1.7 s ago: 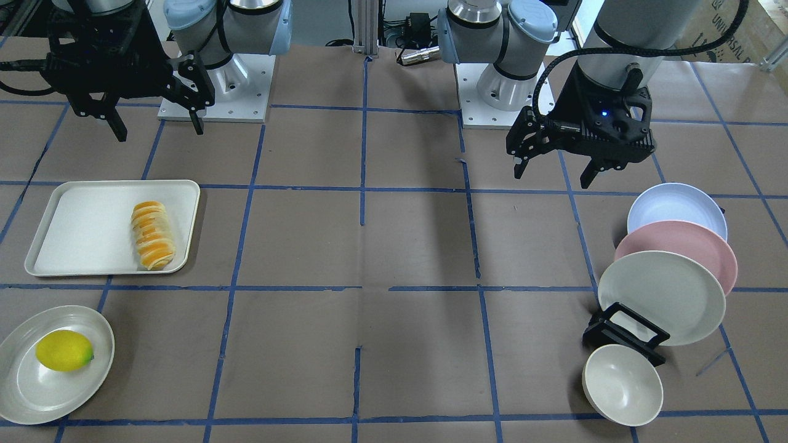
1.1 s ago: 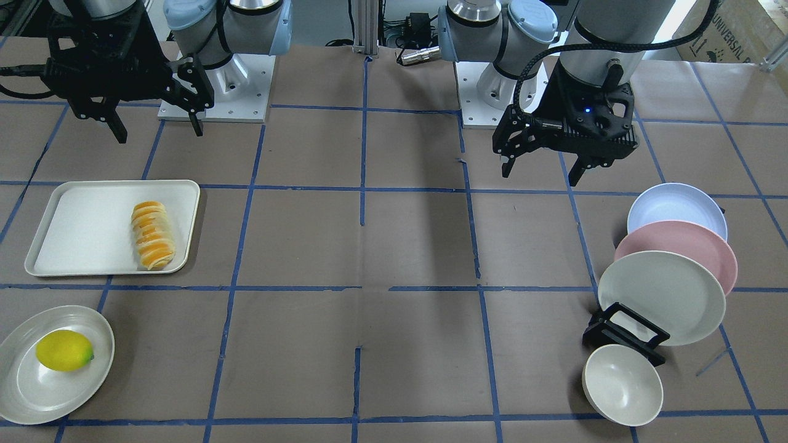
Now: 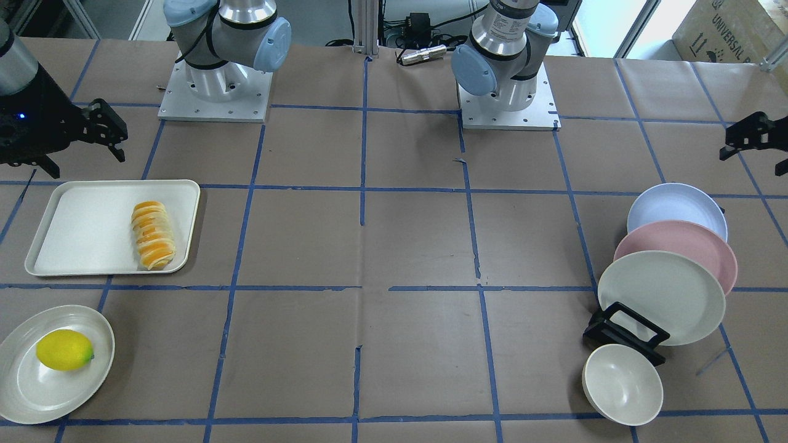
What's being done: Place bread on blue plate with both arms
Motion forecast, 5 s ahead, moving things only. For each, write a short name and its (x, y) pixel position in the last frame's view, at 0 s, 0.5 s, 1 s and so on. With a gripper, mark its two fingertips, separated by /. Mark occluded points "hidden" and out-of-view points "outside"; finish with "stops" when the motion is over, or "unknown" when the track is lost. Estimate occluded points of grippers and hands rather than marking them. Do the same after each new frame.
blue plate: (677, 223) (677, 223) (677, 223) (677, 223) (677, 223) (679, 221) (684, 219) (690, 204) (696, 179) (659, 163) (615, 149)
robot's left gripper: (773, 171)/(722, 158) outside/(766, 198) (782, 262)/(742, 235) (738, 273)/(707, 247) (726, 267)/(697, 243) (722, 258)/(698, 238) (719, 244)/(709, 237) (725, 237)/(720, 233) (741, 205)/(739, 204) (749, 152)/(747, 151) (682, 158)/(681, 157)
robot's right gripper: (121, 160)/(61, 174) (145, 179)/(91, 192) (159, 198)/(109, 211) (173, 223)/(126, 235) (183, 225)/(138, 237) (182, 225)/(137, 236) (170, 228)/(124, 239) (171, 231)/(126, 243) (175, 230)/(132, 242) (170, 234)/(143, 241) (157, 238)/(149, 241)

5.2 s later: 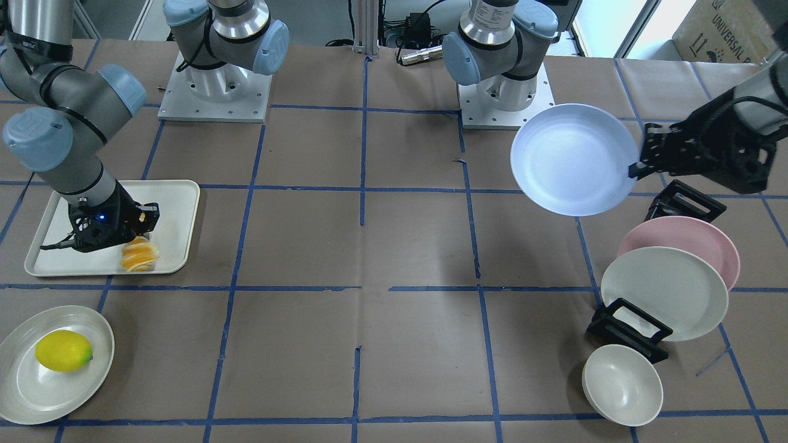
striped bread roll: (139, 239) (102, 229) (74, 204) (138, 201) (203, 198) (256, 204) (299, 217) (341, 230) (369, 239) (374, 244) (376, 250)
blue plate: (575, 160) (475, 204) (418, 228) (397, 239) (376, 250) (366, 255) stops
robot's left gripper: (634, 174)/(632, 173) (526, 217)/(524, 216) (466, 231)/(464, 230) (416, 242)/(414, 242) (429, 247)/(413, 248) (513, 245)/(467, 236) (574, 190)/(518, 181) (586, 169)/(527, 164) (584, 157)/(525, 155) (584, 164)/(525, 165) (578, 169)/(520, 170)
robot's right gripper: (148, 241)/(141, 243) (110, 231)/(102, 233) (82, 206)/(73, 207) (113, 198)/(104, 198) (199, 190)/(191, 190) (281, 200)/(274, 201) (329, 215)/(322, 216) (355, 230)/(349, 231) (371, 239)/(365, 240) (373, 243)/(367, 244) (385, 246)/(347, 252)

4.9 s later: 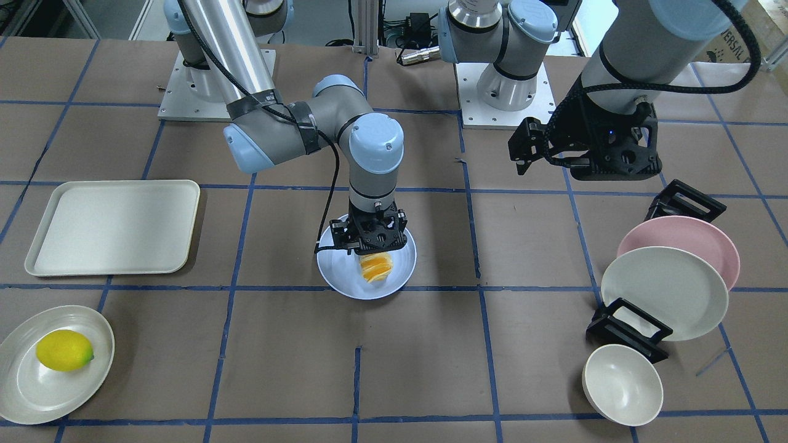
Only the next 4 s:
robot's right gripper: (382, 246)/(351, 251) (385, 246)/(343, 253) (372, 229)/(324, 235) (291, 192)/(232, 192) (190, 158)/(120, 153) (197, 142)/(128, 142) (205, 136)/(138, 136) (198, 134)/(131, 132) (196, 134)/(129, 131)

